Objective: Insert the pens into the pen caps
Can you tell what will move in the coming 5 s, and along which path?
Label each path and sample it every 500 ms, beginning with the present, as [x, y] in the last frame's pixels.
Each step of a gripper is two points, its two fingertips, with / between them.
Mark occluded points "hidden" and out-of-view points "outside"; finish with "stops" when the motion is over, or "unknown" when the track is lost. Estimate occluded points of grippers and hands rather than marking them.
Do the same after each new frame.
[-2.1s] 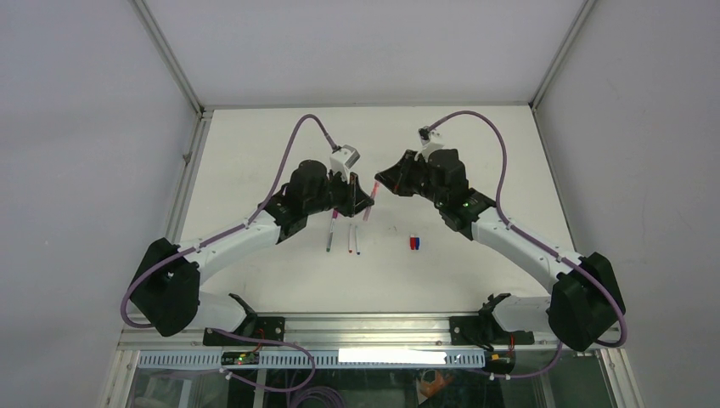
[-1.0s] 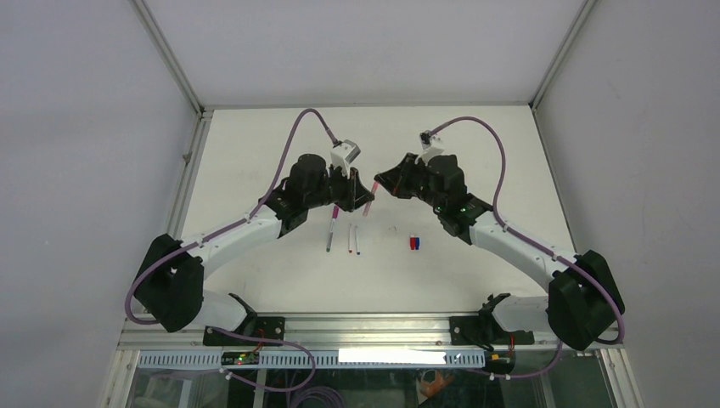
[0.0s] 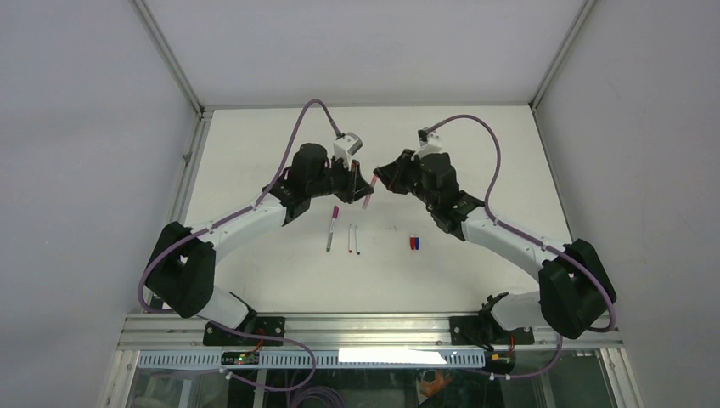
orange highlighter pen: [369, 192] [367, 192] [365, 190] [365, 191] [368, 194] [380, 209] [392, 221] [397, 221] stops
translucent highlighter cap: [375, 177] [373, 177] [370, 176] [369, 176] [372, 179] [383, 194] [392, 205] [397, 205] stops
robot's left gripper: [371, 186]/[373, 187] [369, 185]/[371, 187] [366, 183]/[368, 184] [365, 182]/[368, 183] [367, 183]/[369, 185] [358, 159]/[367, 164] [338, 176]/[349, 180] [341, 221]/[350, 224] [345, 228]/[353, 231] [345, 233]/[351, 236] [348, 234]/[349, 234]
robot's right gripper: [376, 172]/[376, 172] [374, 173]/[374, 173] [371, 172]/[372, 172] [370, 172]/[370, 172] [371, 175]/[371, 175] [383, 188]/[383, 188] [394, 201]/[394, 201] [400, 201]/[400, 201] [399, 204]/[401, 204] stops

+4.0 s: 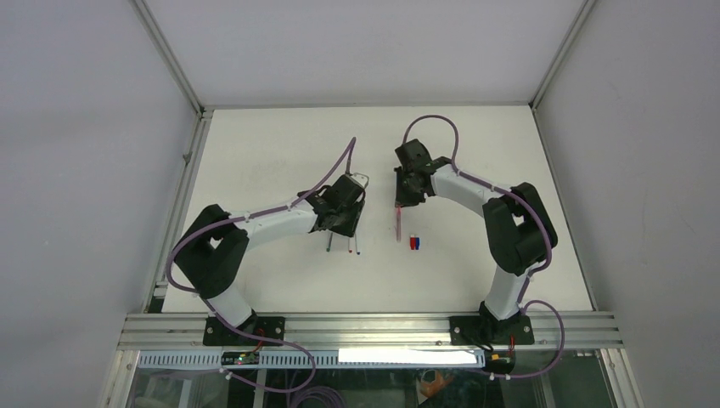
white pen with red tip: [350, 238] [347, 237] [344, 237] [342, 234] [344, 223] [343, 221] [343, 221] [343, 221] [343, 224] [370, 221] [377, 206]
red pen cap: [412, 242] [412, 242] [412, 242] [412, 242] [412, 242] [412, 242] [410, 242] [409, 242] [409, 240] [391, 183] [381, 179]
robot's left gripper: [345, 228]/[353, 231] [345, 233]/[351, 235] [348, 234]/[349, 234] [347, 232]/[348, 232] [350, 217]/[351, 217] [349, 216]/[350, 216] [349, 216]/[350, 216] [348, 216]/[350, 217] [348, 217]/[349, 218] [372, 218]/[373, 219] [379, 198]/[380, 199]
robot's right gripper: [399, 204]/[401, 204] [395, 206]/[400, 206] [395, 203]/[403, 203] [403, 212]/[411, 212] [400, 233]/[408, 233] [405, 239]/[413, 239] [407, 241]/[415, 241] [407, 238]/[414, 238] [410, 236]/[411, 236] [397, 170]/[397, 170] [383, 169]/[383, 169]

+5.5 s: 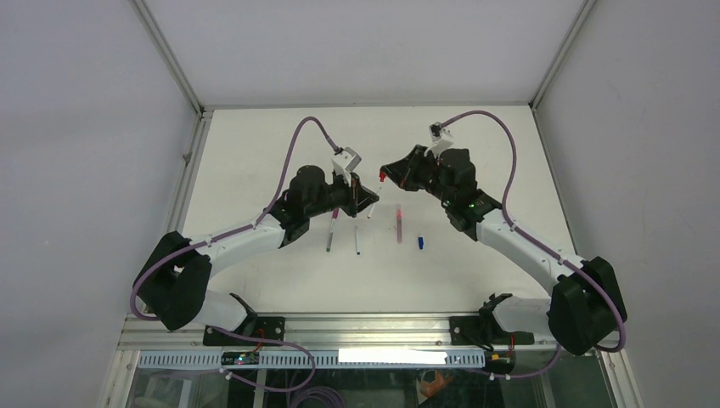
white pen with red tip: [375, 203] [374, 202] [372, 202] [370, 202] [369, 200] [371, 198] [376, 191] [376, 181] [374, 181] [363, 220] [366, 249]
red pen cap: [382, 176] [380, 181] [379, 181] [377, 181] [376, 181] [377, 180] [381, 174] [382, 167] [380, 168] [367, 205] [369, 233]
robot's left gripper: [377, 196]/[378, 196] [376, 194]/[376, 195] [373, 194]/[374, 194] [373, 193]/[373, 193] [373, 192]/[374, 192] [372, 190]/[372, 191] [380, 180]/[380, 180] [378, 171]/[379, 172] [375, 173]/[376, 173] [376, 159]/[377, 160] [379, 97]/[380, 97]
robot's right gripper: [384, 167]/[385, 167] [382, 172]/[382, 172] [381, 174]/[381, 174] [379, 173]/[379, 173] [378, 173]/[379, 173] [377, 174]/[377, 174] [385, 167]/[385, 167] [384, 161]/[385, 161] [381, 164]/[381, 164] [378, 173]/[379, 173] [370, 227]/[371, 227]

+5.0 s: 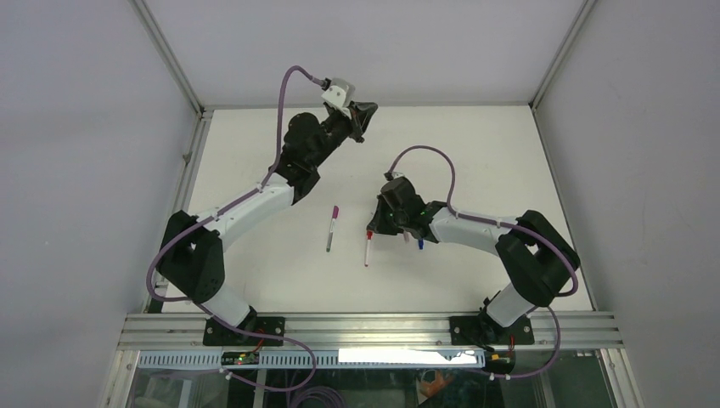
white pen with red tip: [367, 250] [380, 213] [377, 203] [377, 200] [376, 200] [372, 201] [369, 201] [362, 200] [353, 199] [350, 198] [342, 198]
red pen cap: [369, 234] [386, 199] [383, 187] [381, 184] [380, 185] [378, 185] [377, 185] [370, 186] [362, 185] [359, 184] [351, 185]
robot's left gripper: [376, 104]/[377, 105] [347, 176]/[356, 182] [364, 199]/[373, 205] [374, 202]/[382, 208] [372, 201]/[380, 207] [376, 204]/[377, 205] [375, 203]/[376, 204] [366, 204]/[367, 205] [357, 202]/[358, 203] [355, 201]/[356, 202] [346, 210]/[347, 211]
robot's right gripper: [371, 227]/[371, 227] [387, 193]/[388, 193] [386, 180]/[386, 180] [384, 177]/[384, 177] [383, 177]/[384, 178] [380, 177]/[381, 177] [380, 176]/[380, 176] [372, 181]/[372, 181] [363, 179]/[364, 179] [362, 174]/[365, 175] [416, 144]/[435, 149]

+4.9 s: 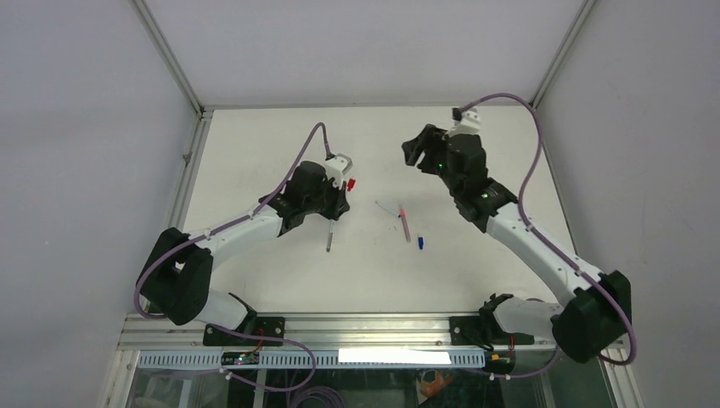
white pen with red tip: [342, 198] hidden [352, 220] stops
red pen cap: [351, 185] hidden [359, 207] stops
white pen with blue tip: [388, 208] [388, 208] [388, 208] [388, 208] [388, 208] [386, 207] [384, 203] [378, 187] stops
robot's left gripper: [347, 206]/[348, 207] [345, 225]/[347, 226] [345, 224]/[352, 227] [345, 224]/[353, 227] [342, 204]/[353, 207] [339, 204]/[350, 207] [340, 207]/[351, 210] [365, 198]/[374, 201] [375, 192]/[384, 195] stops
robot's right gripper: [404, 145]/[424, 149] [418, 172]/[438, 177] [404, 185]/[423, 187] [376, 197]/[386, 193] [380, 202]/[389, 199] [381, 204]/[386, 202] [381, 199]/[381, 199] [374, 168]/[374, 168] stops

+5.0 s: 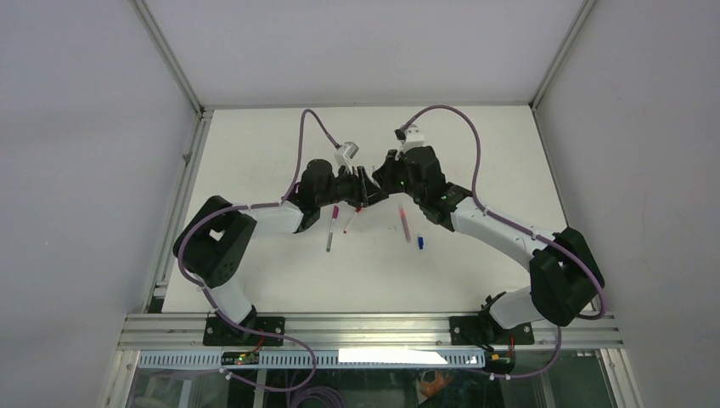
white pen with blue tip: [377, 181] [376, 183] [369, 243] [365, 248] [364, 248] [366, 247] [373, 218] [379, 186] [376, 185] stops
robot's left gripper: [380, 192]/[387, 194] [373, 190]/[381, 192] [372, 186]/[380, 188] [329, 185]/[342, 186] [298, 198]/[313, 197] [295, 200]/[311, 198] [313, 202]/[327, 204] [358, 201]/[367, 205] [368, 189]/[377, 193] [374, 189]/[387, 195] [383, 190]/[384, 191]
robot's right gripper: [376, 173]/[376, 173] [375, 173]/[375, 173] [375, 174]/[375, 174] [370, 218]/[380, 214] [362, 245]/[370, 241] [361, 238]/[364, 236] [375, 220]/[375, 220] [378, 169]/[378, 169] [378, 171]/[378, 171] stops

